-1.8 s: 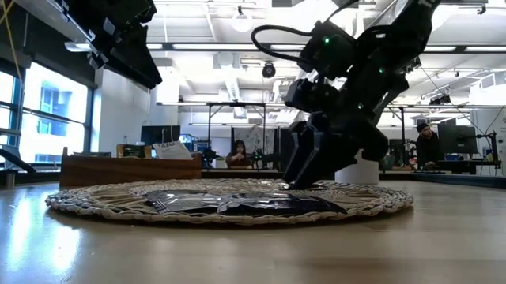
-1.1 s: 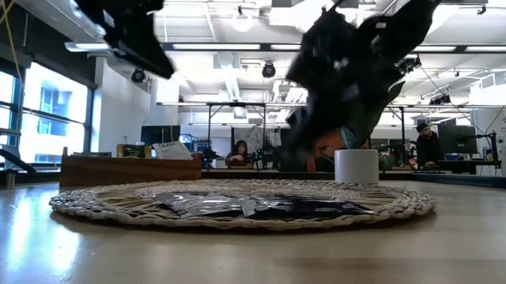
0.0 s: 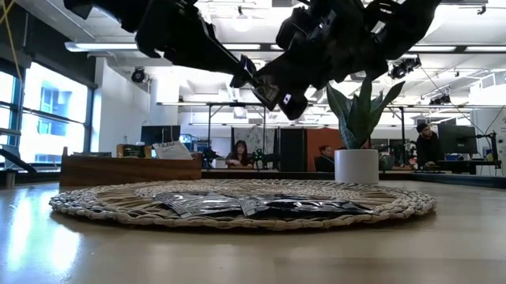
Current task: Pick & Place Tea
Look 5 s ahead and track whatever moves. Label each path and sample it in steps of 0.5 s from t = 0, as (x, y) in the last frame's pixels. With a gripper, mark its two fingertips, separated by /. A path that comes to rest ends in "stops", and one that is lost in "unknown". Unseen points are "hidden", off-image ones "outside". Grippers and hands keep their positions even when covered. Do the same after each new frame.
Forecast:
black tea packet: (261, 88) (257, 81) (230, 88) (136, 117) (96, 143) (96, 155) (92, 167) stops
black tea packet: (307, 206) (307, 206) (307, 206) (307, 206) (307, 206) (307, 206) (307, 206) (307, 206) (307, 206) (307, 206) (295, 205)
robot's left gripper: (246, 71)/(244, 72) (246, 70)/(246, 70) (222, 80)/(222, 80) (122, 101)/(122, 101) (97, 138)/(97, 138) (93, 136)/(95, 139) (106, 127)/(112, 130) (207, 96)/(209, 85) (220, 120)/(214, 112) (227, 170)/(221, 166) (249, 152)/(246, 145)
robot's right gripper: (256, 78)/(255, 81) (256, 68)/(253, 76) (254, 84)/(251, 99) (262, 127)/(262, 132) (262, 127)/(263, 132) (262, 127)/(262, 132) (260, 114)/(258, 121) (287, 85)/(269, 91) (338, 95)/(308, 102) (318, 148)/(299, 151) (333, 201)/(312, 199)

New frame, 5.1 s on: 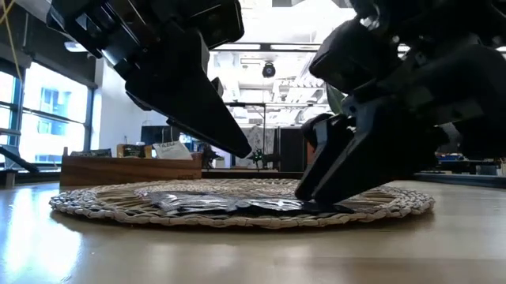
black tea packet: (293, 205) (288, 204) (296, 204) (291, 200) (285, 196) (289, 166) (302, 86) (274, 12) (265, 2) hidden hidden
robot's left gripper: (249, 152)/(246, 145) (247, 154)/(244, 147) (247, 155)/(243, 148) (247, 154)/(244, 146) (247, 154)/(244, 147) (247, 155)/(248, 146) (288, 53)/(284, 52) (248, 14)/(245, 20) outside outside outside
robot's right gripper: (323, 211)/(305, 207) (322, 218)/(319, 218) (308, 170)/(305, 170) (316, 199)/(292, 197) (314, 218)/(312, 217) (313, 167)/(311, 167) (322, 117)/(321, 118) (312, 10)/(311, 11) outside outside outside

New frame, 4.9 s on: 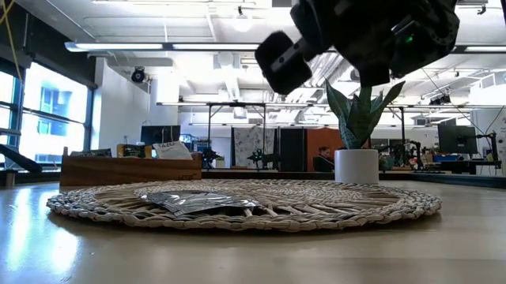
black tea packet: hidden hidden hidden (100, 120) (94, 148) (85, 158) (88, 159) (86, 163) stops
robot's left gripper: outside outside (131, 88)/(131, 88) (86, 111)/(86, 111) (77, 138)/(77, 138) (69, 152)/(69, 152) (76, 145)/(78, 149) (80, 125)/(81, 131) (164, 129)/(167, 126) (195, 122)/(194, 118) (233, 158)/(226, 149)
robot's right gripper: outside outside/(269, 25) (262, 71)/(250, 88) (269, 92)/(257, 108) (272, 98)/(259, 113) (272, 97)/(259, 112) (270, 93)/(257, 108) (270, 94)/(257, 108) (271, 93)/(253, 103) (280, 117)/(258, 125) (296, 164)/(282, 169)

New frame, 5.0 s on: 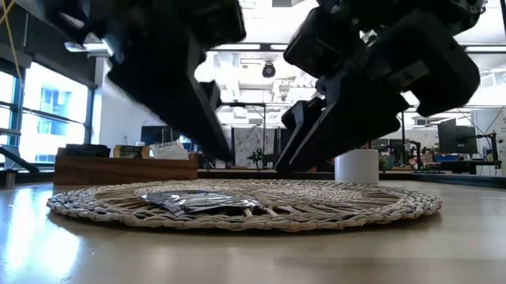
black tea packet: (198, 203) (198, 203) (198, 203) (198, 203) (201, 203) (212, 202) (225, 194) (235, 180) (245, 166) (235, 194) (233, 194)
round woven placemat: (244, 203) (244, 203) (244, 203) (244, 203) (245, 202) (238, 201) (255, 200) (292, 199) (330, 199) stops
robot's left gripper: (233, 158)/(226, 149) (174, 91)/(164, 79) (105, 20)/outside (195, 158)/(187, 156) (187, 173)/(170, 179) (189, 226)/(179, 244) (224, 225)/(224, 226) (241, 190)/(241, 190) (234, 159)/(234, 159) (210, 186)/(211, 186) (199, 187)/(202, 188)
robot's right gripper: (296, 164)/(282, 169) (263, 121)/(251, 130) (259, 113)/(247, 123) (286, 159)/(274, 164) (278, 186)/(277, 186) (282, 208)/(281, 208) (283, 186)/(283, 186) (264, 173)/(263, 173) (240, 150)/(240, 150) (250, 174)/(250, 174) (254, 157)/(253, 157)

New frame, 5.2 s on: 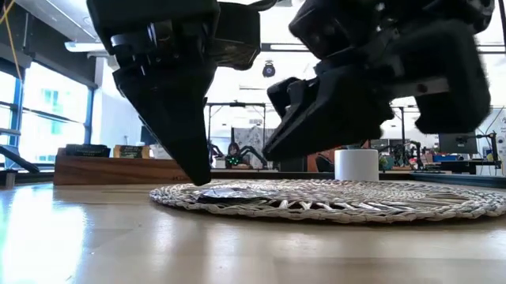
black tea packet: (233, 194) (235, 194) (246, 194) (253, 183) (264, 133) (282, 64) (322, 73) (294, 74) (266, 75) (243, 90) (194, 90)
round woven placemat: (330, 199) (333, 198) (299, 196) (256, 194) (244, 194) stops
robot's left gripper: (203, 184)/(207, 183) (203, 191)/(209, 191) (228, 208)/(236, 209) (230, 210)/(236, 209) (227, 80)/(231, 65) (254, 54)/(255, 40) (278, 81)/(280, 63) (280, 78)/(282, 61) (278, 80)/(281, 66) (267, 82)/(268, 82) (208, 62)/(208, 62)
robot's right gripper: (272, 154)/(267, 154) (285, 200)/(265, 189) (276, 198)/(267, 191) (272, 184)/(272, 184) (307, 83)/(307, 83) (318, 35)/(318, 35) (313, 107)/(313, 107) (294, 82)/(294, 82) (285, 76)/(285, 76) (283, 70)/(279, 66) (290, 97)/(287, 93)

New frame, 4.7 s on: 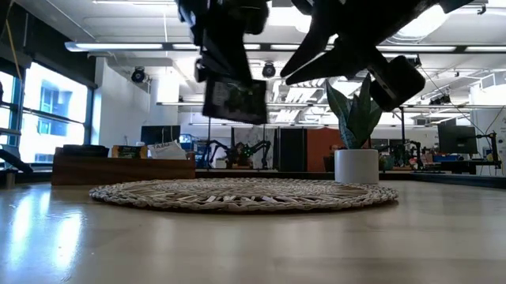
black tea packet: (235, 100) (166, 82) (111, 102) (118, 104) (143, 92) (150, 88) (151, 92) (153, 106) (153, 114) stops
robot's left gripper: (251, 86)/(251, 86) (171, 32)/(171, 32) (119, 85)/(119, 85) (123, 88)/(123, 88) (153, 72)/(153, 72) (157, 69)/(157, 69) (157, 70)/(157, 70) (156, 91)/(159, 90) (167, 91)/(173, 89) (172, 89)/(172, 89) (171, 90)/(172, 89)
robot's right gripper: (286, 80)/(282, 75) (297, 108)/(294, 105) (278, 98)/(276, 96) (221, 43)/(221, 44) (161, 88)/(165, 90) (161, 92)/(161, 93) (162, 95)/(162, 95) (174, 122)/(174, 122) (167, 121)/(167, 121) stops

